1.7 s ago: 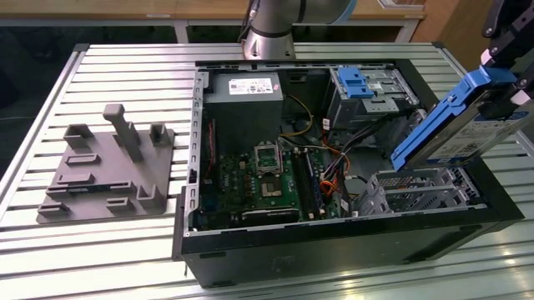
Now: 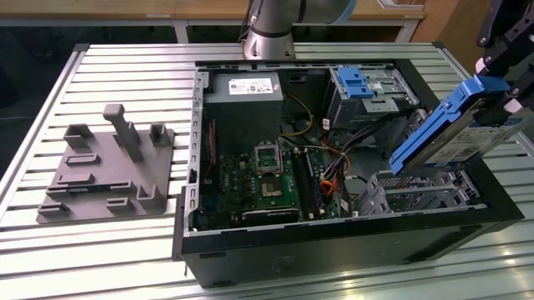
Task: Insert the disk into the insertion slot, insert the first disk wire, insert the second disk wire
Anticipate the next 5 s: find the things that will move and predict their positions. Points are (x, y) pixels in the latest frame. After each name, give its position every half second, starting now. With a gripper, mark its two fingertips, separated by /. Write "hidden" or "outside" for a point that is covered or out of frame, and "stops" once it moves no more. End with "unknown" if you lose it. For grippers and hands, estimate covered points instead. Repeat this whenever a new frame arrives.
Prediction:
hard disk in blue caddy: (466, 126) (465, 128) (463, 129) (462, 130) (461, 131) (460, 133) (458, 134) (457, 135) (455, 136) stops
gripper: (467, 98)/(481, 118) (466, 100)/(480, 120) (465, 101)/(479, 122) (464, 103)/(478, 123) (463, 105)/(476, 125) (461, 107)/(474, 127) (460, 109)/(473, 129) (458, 111)/(471, 131) (457, 111)/(469, 131) (455, 112)/(467, 132) (453, 113)/(465, 133)

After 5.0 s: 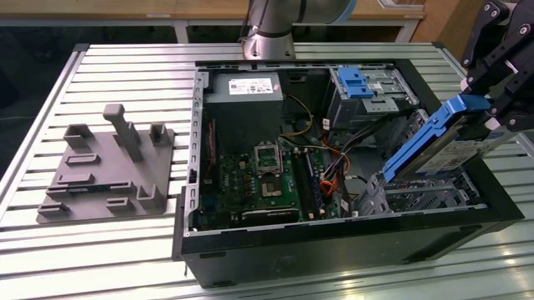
hard disk in blue caddy: (452, 137) (451, 138) (450, 139) (449, 140) (448, 142) (448, 143) (447, 144) (445, 146) (443, 147) (441, 149) (440, 151)
gripper: (453, 113)/(465, 133) (452, 115)/(464, 134) (451, 116)/(463, 135) (450, 118)/(462, 137) (448, 120)/(460, 139) (447, 121)/(459, 140) (447, 122)/(458, 142) (445, 124)/(457, 143) (444, 125)/(455, 144) (442, 128)/(453, 147) (439, 131)/(450, 150)

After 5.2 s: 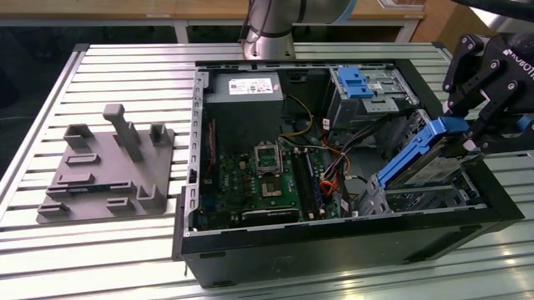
hard disk in blue caddy: (439, 152) (435, 155) (432, 158) (428, 161) (425, 164) (418, 172) (410, 180) (403, 189) (398, 194) stops
gripper: (438, 133)/(448, 152) (434, 137)/(444, 156) (430, 142)/(440, 161) (427, 147)/(436, 165) (424, 148)/(435, 169) (423, 145)/(437, 173) (423, 145)/(437, 173) (421, 141)/(439, 175) (421, 135)/(443, 179) stops

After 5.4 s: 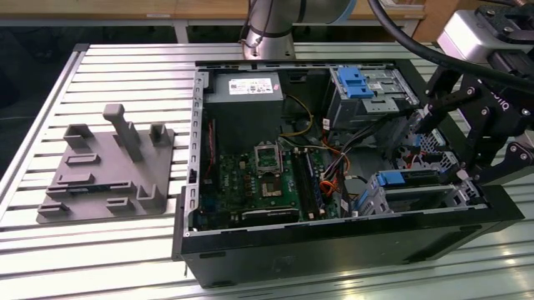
gripper: (420, 134)/(443, 179) (422, 135)/(445, 179) (427, 138)/(452, 182) (431, 142)/(459, 185) (434, 138)/(462, 178) (438, 135)/(464, 171) (442, 136)/(462, 161) (442, 131)/(460, 153) (443, 137)/(453, 150) stops

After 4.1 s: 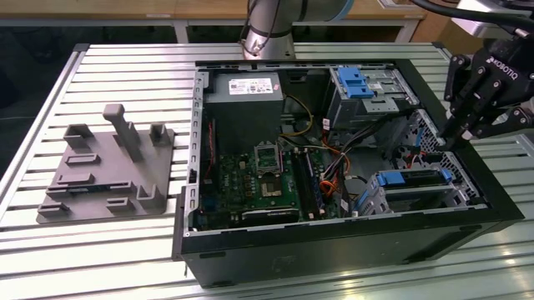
gripper: (443, 138)/(453, 149) (443, 140)/(450, 150) (441, 139)/(452, 152) (439, 142)/(449, 155) (437, 145)/(446, 158) (435, 147)/(445, 161) (433, 149)/(442, 163) (432, 151)/(441, 164) (429, 151)/(439, 165) (428, 151)/(437, 164) (429, 153)/(435, 162)

